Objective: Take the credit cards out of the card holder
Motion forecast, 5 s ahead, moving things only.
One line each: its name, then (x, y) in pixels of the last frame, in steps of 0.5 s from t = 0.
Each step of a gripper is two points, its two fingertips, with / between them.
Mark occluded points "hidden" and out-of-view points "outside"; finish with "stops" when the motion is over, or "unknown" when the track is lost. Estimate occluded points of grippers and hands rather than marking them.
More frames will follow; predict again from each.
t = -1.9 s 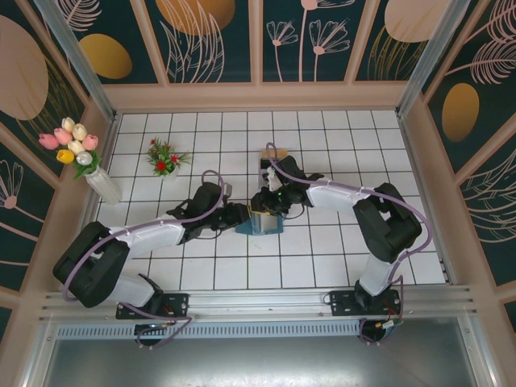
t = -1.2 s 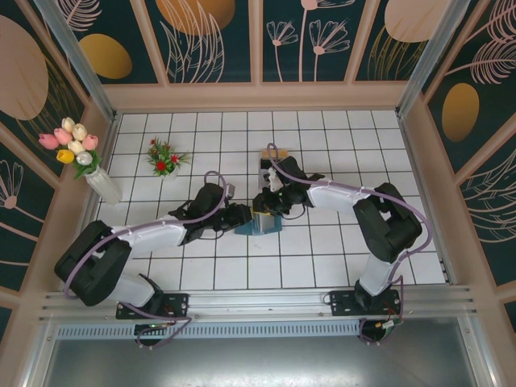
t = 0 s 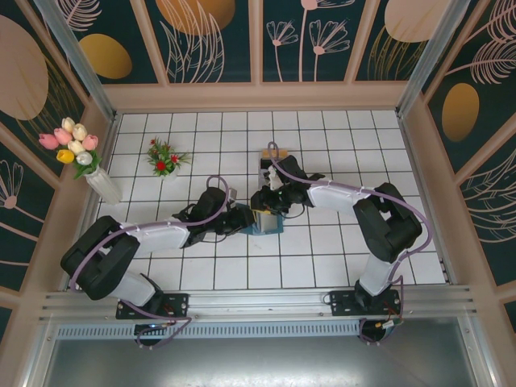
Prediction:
robot's left gripper: (249, 223)/(255, 220) (250, 223)/(255, 220) (248, 222)/(253, 219) (244, 222)/(249, 220) (243, 223)/(247, 220) (241, 222)/(246, 220) (234, 213)/(239, 211) (244, 218)/(244, 218) (244, 219)/(245, 219) (246, 214)/(247, 214) (257, 212)/(259, 211)
robot's right gripper: (251, 208)/(258, 211) (253, 206)/(260, 209) (264, 207)/(272, 210) (271, 207)/(279, 210) (276, 190)/(284, 192) (258, 207)/(262, 208) (248, 212)/(250, 213) (251, 213)/(251, 213) (261, 200)/(262, 201) (289, 193)/(290, 193) (277, 200)/(277, 200)

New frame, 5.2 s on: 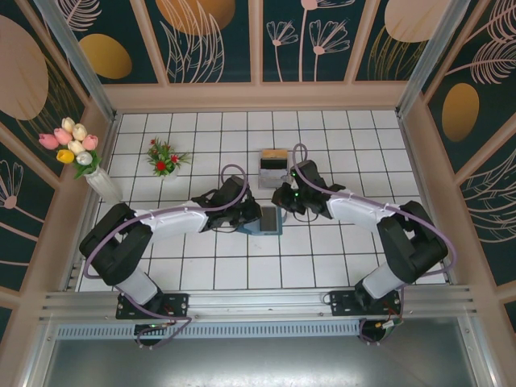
robot's right gripper: (274, 201)/(277, 202) (275, 208)/(278, 210) (277, 213)/(281, 214) stops

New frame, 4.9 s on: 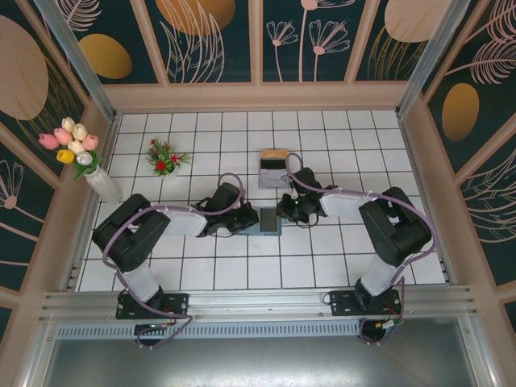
black credit card: (268, 219) (268, 219) (268, 220) (268, 220) (268, 220) (267, 220) (265, 220) (260, 219) (253, 215) (246, 212) (252, 199)
robot's left gripper: (258, 220)/(258, 220) (257, 218)/(259, 217) (259, 222)/(262, 220) (261, 221)/(265, 219) (260, 222)/(261, 221) (259, 222)/(260, 221) (257, 222)/(258, 222) (253, 220)/(254, 220) (249, 216)/(249, 216) (241, 215)/(241, 215) (244, 201)/(244, 201)
robot's right gripper: (278, 215)/(281, 216) (278, 215)/(281, 216) (277, 215)/(280, 216) (277, 215)/(280, 217) (276, 215)/(279, 216) (276, 215)/(279, 216) (276, 215)/(279, 216) (275, 214)/(279, 216) (267, 198)/(274, 200) (263, 197)/(269, 199) (267, 186)/(273, 192)

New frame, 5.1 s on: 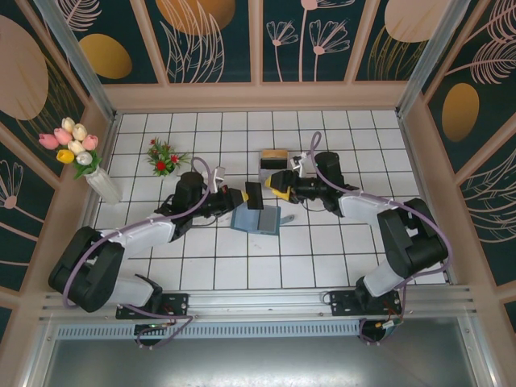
black credit card: (254, 196) (257, 186) (258, 181) (264, 161) (270, 146) (274, 150) (274, 157) (273, 161) stops
robot's left gripper: (246, 198)/(246, 198) (250, 186)/(250, 186) (249, 185)/(249, 185) (233, 185)/(244, 176) (197, 194)/(215, 179) (199, 201)/(217, 186) stops
robot's right gripper: (266, 184)/(272, 191) (261, 176)/(265, 182) (260, 178)/(260, 180) (263, 172)/(264, 173) (272, 146)/(272, 145) (277, 149)/(277, 149) (274, 158)/(274, 158) (274, 162)/(275, 162) (274, 163)/(274, 163) (271, 167)/(271, 167) (272, 167)/(272, 162)

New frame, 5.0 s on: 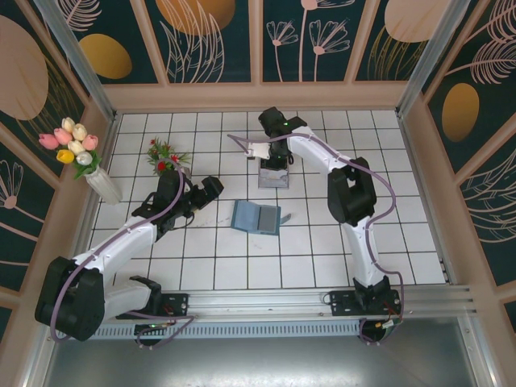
robot's left gripper: (201, 201)/(220, 187) (202, 201)/(220, 187) (203, 200)/(222, 187) (226, 203)/(246, 195) (218, 208)/(239, 200) (223, 215)/(237, 211) (226, 217)/(236, 213) stops
robot's right gripper: (272, 167)/(272, 162) (273, 157)/(273, 152) (272, 152)/(277, 144) (278, 167)/(282, 166) (270, 203)/(276, 206) (270, 211)/(277, 216) (271, 211)/(280, 216) (268, 211)/(276, 215) (266, 207)/(274, 212) (267, 209)/(275, 214) (268, 213)/(277, 218)

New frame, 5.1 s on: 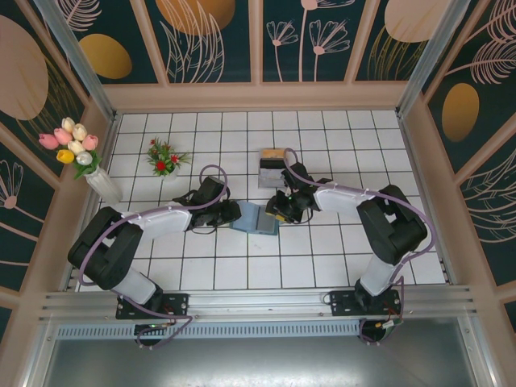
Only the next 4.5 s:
robot's left gripper: (229, 217)/(237, 214) (229, 217)/(237, 214) (230, 217)/(238, 214) (230, 216)/(238, 214) (232, 217)/(238, 215) (232, 217)/(238, 215) (217, 215)/(225, 213) (234, 209)/(236, 208) (249, 210)/(249, 210) (258, 214)/(259, 213)
robot's right gripper: (268, 213)/(276, 218) (266, 213)/(274, 217) (268, 214)/(276, 218) (268, 215)/(276, 219) (261, 210)/(268, 214) (248, 206)/(254, 210) (244, 209)/(249, 213) (250, 214)/(250, 214) (261, 202)/(261, 203) (273, 214)/(275, 215)

